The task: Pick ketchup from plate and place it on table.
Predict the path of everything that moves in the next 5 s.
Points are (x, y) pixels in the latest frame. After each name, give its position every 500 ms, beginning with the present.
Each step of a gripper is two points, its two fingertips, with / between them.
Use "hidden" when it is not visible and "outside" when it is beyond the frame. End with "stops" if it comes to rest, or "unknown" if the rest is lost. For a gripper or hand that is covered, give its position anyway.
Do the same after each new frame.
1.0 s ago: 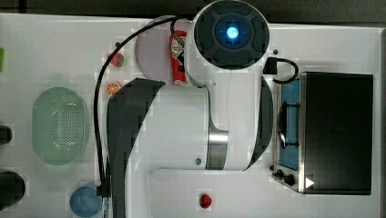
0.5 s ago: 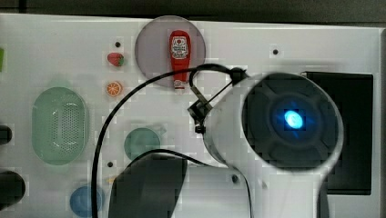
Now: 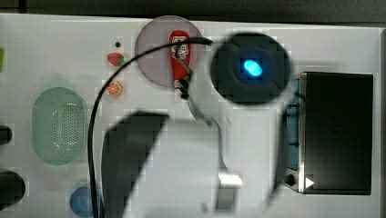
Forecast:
red ketchup bottle: (180, 59) (180, 59) (180, 59) (180, 59) (180, 59) (180, 52) (182, 50) (182, 48) hidden hidden hidden
gripper: (220, 123)/(191, 93) (200, 103)/(176, 83) (195, 85)/(168, 75) (194, 81)/(170, 76) (198, 63)/(175, 60) (196, 60)/(173, 58) (193, 56)/(176, 55) (193, 56)/(175, 54) (198, 58)/(176, 54) (223, 68)/(198, 62) (221, 111)/(201, 105)

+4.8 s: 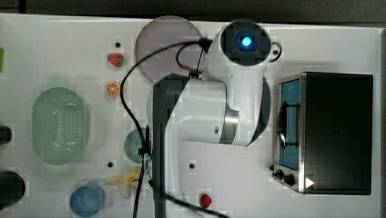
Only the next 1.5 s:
gripper: (225, 98)/(202, 92) (218, 127)/(199, 121) (218, 132)/(194, 125) (220, 129)/(195, 117)

